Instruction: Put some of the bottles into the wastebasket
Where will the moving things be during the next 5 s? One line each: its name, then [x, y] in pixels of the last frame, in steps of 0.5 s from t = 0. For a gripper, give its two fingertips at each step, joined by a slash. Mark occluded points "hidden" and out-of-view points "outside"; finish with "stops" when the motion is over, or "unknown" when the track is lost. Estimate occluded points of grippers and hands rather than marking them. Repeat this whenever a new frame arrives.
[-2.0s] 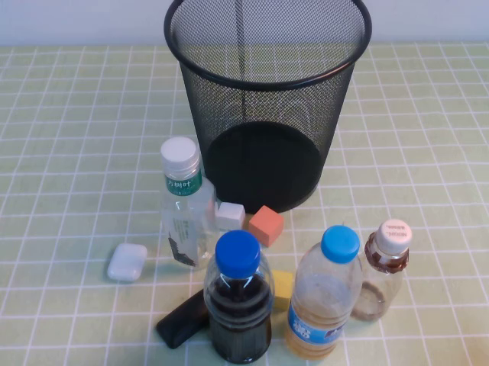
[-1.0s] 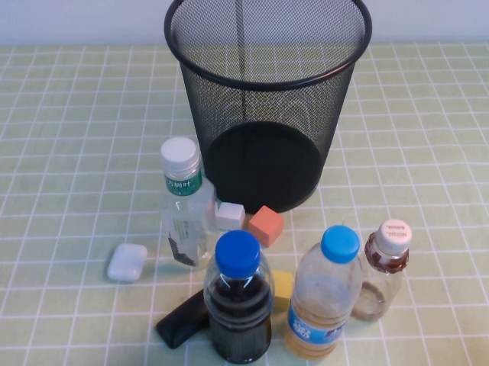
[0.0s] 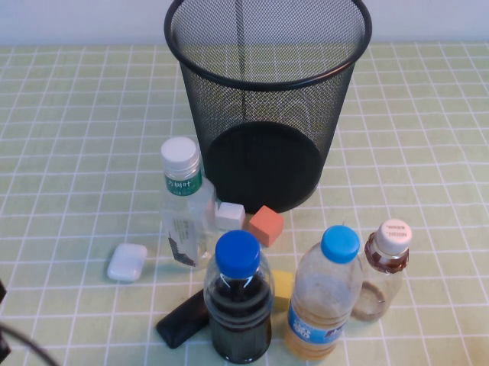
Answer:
clear bottle with green label: [189, 207] [189, 207] [189, 207] [189, 207] [189, 207] [189, 207] [188, 207] [175, 199] [128, 173] [105, 27] [235, 8]
robot's left gripper: outside [69, 242]/[69, 242] [132, 200]/[132, 200] [146, 147]/[199, 165] [136, 127]/[189, 138] [156, 132]/[206, 143] [170, 139]/[217, 152] [183, 143]/[208, 151] [158, 99]/[187, 113] outside outside

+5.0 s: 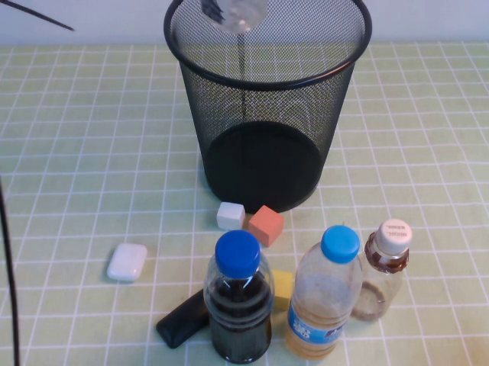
clear bottle with green label: [235, 8] [255, 53] [244, 95] [264, 136] stops
robot's left gripper: outside outside [292, 27]/[310, 38] outside outside outside [42, 233]/[42, 233] [43, 255]/[43, 255] outside outside outside

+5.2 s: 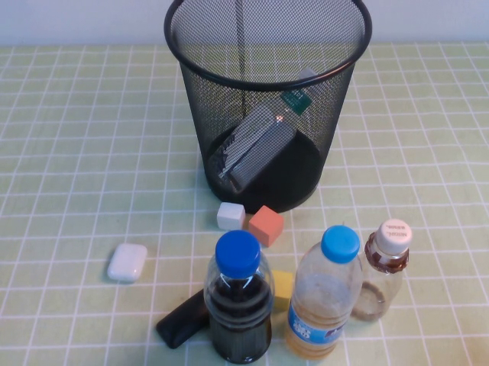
small Nescafe bottle with brown label: [380, 272] [380, 272] [380, 272] [380, 272] [380, 272] [380, 272] [380, 272] [381, 271] [401, 260] [450, 265] [445, 230]
robot's right gripper: outside outside outside outside outside [420, 261]/[434, 249] [408, 221]/[455, 200] [357, 219]/[399, 199] [363, 216]/[385, 205] [455, 180]/[479, 174] outside

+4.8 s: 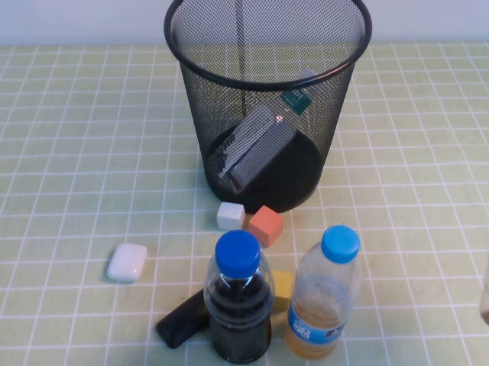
small Nescafe bottle with brown label: [486, 294] [382, 136] [293, 15] [262, 43] [231, 70] [230, 95] [244, 114] stops

